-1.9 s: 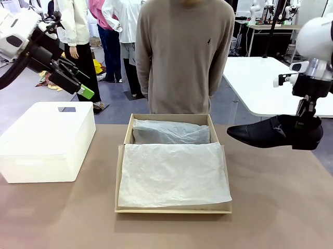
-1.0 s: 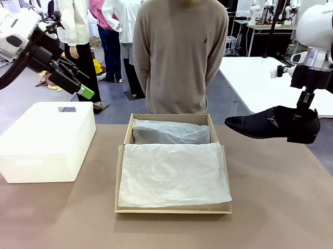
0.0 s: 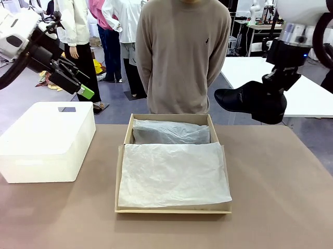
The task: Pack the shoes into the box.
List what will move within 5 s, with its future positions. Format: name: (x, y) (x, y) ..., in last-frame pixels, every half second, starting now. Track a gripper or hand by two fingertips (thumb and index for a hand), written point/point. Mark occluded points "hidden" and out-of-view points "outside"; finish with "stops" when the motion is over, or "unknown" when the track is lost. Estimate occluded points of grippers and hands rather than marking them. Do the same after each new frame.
black leather shoe: (254, 102) (240, 103) (226, 104) (217, 106) (208, 99) (195, 103) (186, 110) (182, 111) (182, 113) (179, 116) (174, 120)
robot's right gripper: (270, 104)/(269, 104) (246, 108)/(244, 108) (230, 110)/(228, 110) (231, 110)/(229, 110) (220, 104)/(218, 104) (205, 105)/(204, 105) (186, 120)/(185, 119) (178, 120)/(177, 120) (178, 121)/(177, 120) (172, 122)/(171, 122) (160, 127)/(160, 126)

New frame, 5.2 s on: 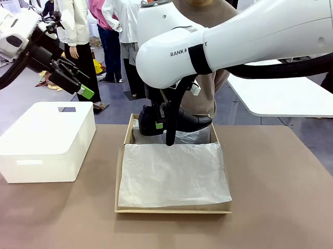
black leather shoe: (172, 121) (171, 126) (172, 132) (173, 136) (173, 138) (174, 142) (174, 142) (174, 142) (174, 142) (174, 142) (171, 144)
hand on the left: outside outside outside outside outside outside outside outside outside (162, 114)/(154, 123) (165, 136)/(161, 144)
robot's right gripper: (159, 128)/(158, 127) (157, 133)/(157, 132) (157, 138)/(157, 137) (157, 142)/(157, 141) (157, 145)/(157, 141) (158, 139)/(158, 126) (159, 137)/(159, 121) (159, 138)/(159, 122) (173, 128)/(164, 113) (215, 118)/(189, 111) (247, 115)/(219, 112)

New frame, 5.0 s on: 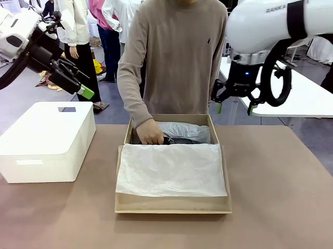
white tissue paper sheet: (172, 170) (172, 170) (172, 170) (172, 170) (172, 170) (178, 163) (181, 146) (181, 126) (175, 133) stops
hand on the left: (165, 136)/(161, 144) (168, 132)/(161, 141) (165, 130)/(163, 141) (162, 132)/(159, 144) (149, 166)/(141, 181) (152, 158)/(142, 167) (158, 136)/(151, 141) (163, 116)/(161, 119) (162, 116)/(158, 123) (166, 113)/(160, 117) (164, 112)/(159, 115)
hand on the right: outside outside outside outside outside outside outside (179, 93)/(184, 95) (178, 109)/(185, 120) (184, 117)/(183, 122) (195, 119)/(195, 123)
robot's right gripper: (247, 115)/(219, 112) (251, 117)/(223, 114) (250, 117)/(222, 114) (260, 113)/(236, 116) (273, 108)/(266, 118) (276, 107)/(278, 118) (275, 107)/(277, 119) (256, 108)/(265, 121) (254, 114)/(262, 122) (259, 122)/(260, 123) (257, 126)/(258, 126)

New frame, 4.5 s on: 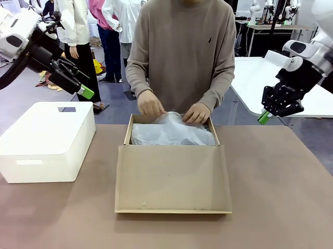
hand on the left: (166, 113)/(160, 117) (164, 112)/(159, 115) (161, 110)/(157, 113) (159, 109)/(156, 112) outside outside outside outside outside outside outside
hand on the right: (184, 117)/(183, 122) (195, 119)/(195, 123) (205, 122)/(208, 125) (214, 123)/(217, 126) outside outside outside outside outside outside outside
robot's right gripper: (259, 122)/(260, 123) (257, 126)/(258, 126) (254, 133)/(254, 133) (254, 133)/(254, 133) (254, 135)/(254, 135) (248, 147)/(249, 147) (243, 160)/(243, 161) (242, 164)/(242, 164) (240, 165)/(240, 165) (230, 171)/(230, 171) (225, 175)/(226, 175)

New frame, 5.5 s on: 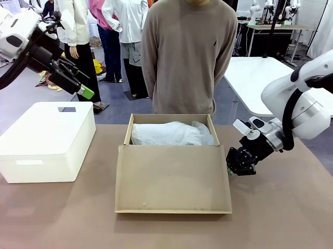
cardboard shoebox with hinged lid: (173, 165) (173, 165) (173, 158) (173, 135) (173, 134) (172, 141) stops
robot's right gripper: (221, 177)/(221, 177) (219, 178)/(219, 178) (217, 168)/(217, 168) (218, 145)/(218, 145) (217, 134)/(217, 134) (215, 128)/(215, 128) (215, 127)/(215, 127) (214, 127)/(214, 127) (216, 124)/(216, 124) (217, 115)/(216, 115) (221, 111)/(220, 115)

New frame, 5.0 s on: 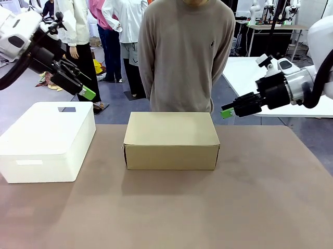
robot's left gripper: (93, 97)/(90, 83) (115, 94)/(111, 88) (129, 94)/(128, 94) (130, 92)/(130, 92) (131, 95)/(131, 95) (145, 94)/(145, 94) (160, 93)/(160, 93) (169, 96)/(168, 96) (171, 104)/(171, 104) (170, 108)/(170, 108) (171, 114)/(171, 114)
robot's right gripper: (221, 111)/(220, 115) (230, 106)/(227, 115) (235, 104)/(229, 116) (235, 105)/(229, 118) (236, 105)/(229, 117) (243, 93)/(231, 103) (245, 90)/(230, 101) stops

